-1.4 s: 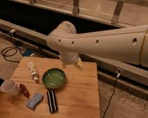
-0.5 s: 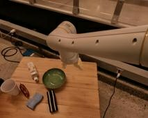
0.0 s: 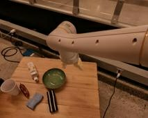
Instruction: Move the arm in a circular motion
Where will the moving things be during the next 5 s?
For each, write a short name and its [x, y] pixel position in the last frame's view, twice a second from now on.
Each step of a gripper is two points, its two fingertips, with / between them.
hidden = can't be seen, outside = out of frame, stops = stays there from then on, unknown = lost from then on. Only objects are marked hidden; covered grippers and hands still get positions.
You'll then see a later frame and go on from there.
robot's right gripper: [66, 68]/[82, 68] [66, 68]/[82, 68] [66, 67]/[82, 67] [66, 59]/[81, 59] [59, 53]/[74, 51] [41, 55]/[55, 50] [29, 65]/[45, 59] [44, 70]/[60, 65] [57, 68]/[72, 64] [58, 67]/[73, 64] [55, 64]/[69, 60]

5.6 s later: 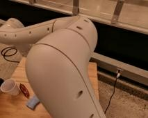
robot's right gripper: [36, 65]/[49, 58] [25, 77]/[41, 69] [43, 82]/[59, 76] [59, 71]/[73, 67] [56, 61]/[69, 56] [46, 64]/[60, 57] [40, 79]/[55, 71] [47, 90]/[63, 83] [57, 81]/[72, 75] [61, 73]/[75, 68] [64, 71]/[79, 67]

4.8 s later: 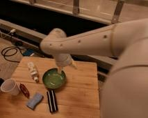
robot's right gripper: [62, 73]/[76, 68] [67, 69]/[82, 66] [66, 69]/[80, 65] [54, 64]/[68, 59] [41, 68]/[55, 61] [44, 73]/[59, 66] [63, 77]/[79, 72] [80, 69]/[96, 65] [75, 67]/[90, 61] [54, 71]/[68, 63] [35, 83]/[51, 72]

